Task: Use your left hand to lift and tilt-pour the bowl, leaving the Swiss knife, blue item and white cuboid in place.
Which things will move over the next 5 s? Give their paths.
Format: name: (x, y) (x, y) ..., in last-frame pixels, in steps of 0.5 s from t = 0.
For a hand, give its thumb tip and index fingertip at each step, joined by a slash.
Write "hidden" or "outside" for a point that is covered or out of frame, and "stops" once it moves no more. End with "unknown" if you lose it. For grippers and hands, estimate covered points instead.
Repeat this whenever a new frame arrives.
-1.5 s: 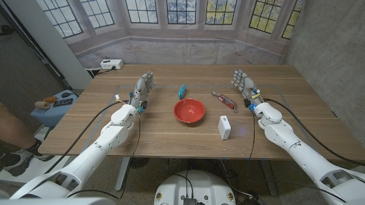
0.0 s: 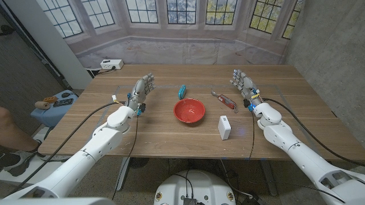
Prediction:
left robot hand: (151, 73)/(153, 76) (154, 75)/(155, 79) (157, 76)/(157, 81) (161, 77)/(159, 83) (168, 78)/(163, 84) (172, 78)/(167, 84) (174, 80)/(167, 86) (173, 84)/(166, 90) (171, 89)/(164, 94) (170, 93)/(163, 98) (171, 95)/(164, 100)
right robot hand: (239, 71)/(234, 71) (240, 70)/(235, 70) (241, 69)/(236, 69) (243, 69)/(238, 69) (247, 69)/(242, 69) (251, 70)/(245, 69) (253, 70)/(248, 69) (254, 70)/(249, 70) (256, 70)/(250, 70) (258, 71)/(252, 70) (261, 72)/(255, 71)

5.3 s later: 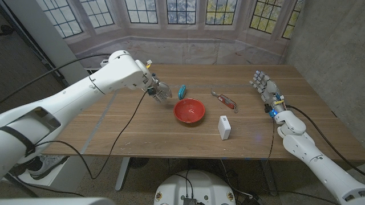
left robot hand: (171, 96)/(165, 101) (173, 96)/(166, 102) (175, 95)/(167, 102) (176, 95)/(168, 102) (177, 96)/(168, 103) (177, 97)/(168, 104) (178, 98)/(168, 106) (179, 100)/(169, 107) (180, 103)/(170, 108) (181, 105)/(171, 109) (181, 106)/(172, 110)
right robot hand: (262, 72)/(257, 71) (264, 73)/(259, 72) (266, 74)/(261, 73) (268, 75)/(263, 74) (269, 76)/(264, 74) (270, 76)/(265, 75) (271, 77)/(266, 75) (273, 78)/(268, 76) (275, 79)/(270, 77) stops

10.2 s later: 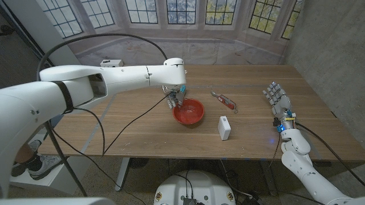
red bowl: (188, 112) (189, 110) (190, 108) (190, 106) (190, 103) (190, 101) (189, 99) (189, 98) stops
left robot hand: (180, 106)/(175, 106) (181, 104)/(175, 105) (182, 102)/(176, 102) (182, 99)/(177, 99) (183, 96)/(177, 96) (184, 93)/(179, 92) (184, 90)/(179, 90) (184, 89)/(180, 88) (186, 88)/(182, 86) (187, 87)/(184, 84) (189, 85)/(186, 82)

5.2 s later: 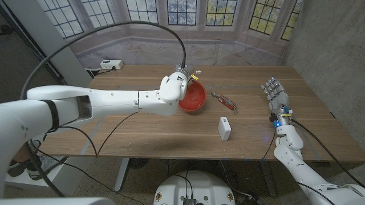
red bowl: (190, 96) (191, 94) (192, 92) (193, 91) (194, 88) (194, 86) (195, 83) (197, 81) (198, 81) stops
left robot hand: (189, 85)/(186, 81) (191, 83)/(188, 79) (193, 81)/(190, 77) (194, 79)/(192, 75) (196, 77)/(193, 72) (196, 74)/(194, 70) (197, 72)/(196, 67) (199, 70)/(197, 65) (200, 70)/(199, 65) stops
right robot hand: (278, 81)/(273, 77) (278, 79)/(273, 75) (279, 76)/(273, 72) (279, 74)/(273, 69) (279, 73)/(273, 68) (275, 77)/(269, 73) (271, 82)/(265, 79) (267, 85)/(261, 84) (264, 86)/(258, 84) (264, 80)/(258, 79) (264, 77)/(257, 76)

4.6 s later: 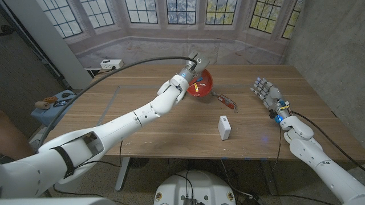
red bowl: (199, 82) (200, 81) (204, 80) (203, 80) (202, 80) (201, 81) (199, 86) (197, 91) (194, 96) (191, 100) (189, 104)
left robot hand: (201, 71)/(200, 66) (202, 71)/(202, 66) (205, 70)/(205, 65) (203, 70)/(204, 65) (201, 69)/(201, 64) (199, 70)/(198, 65) (196, 75)/(195, 70) (193, 79)/(191, 74) (190, 84)/(186, 79) (186, 89)/(182, 84) (182, 92)/(178, 88)
right robot hand: (264, 79)/(258, 78) (263, 77)/(257, 76) (262, 76)/(256, 75) (262, 76)/(256, 75) (261, 76)/(255, 75) (260, 76)/(254, 76) (258, 77)/(253, 76) (257, 78)/(251, 77) (255, 78)/(249, 77) (252, 79)/(246, 78) (249, 79)/(244, 79)

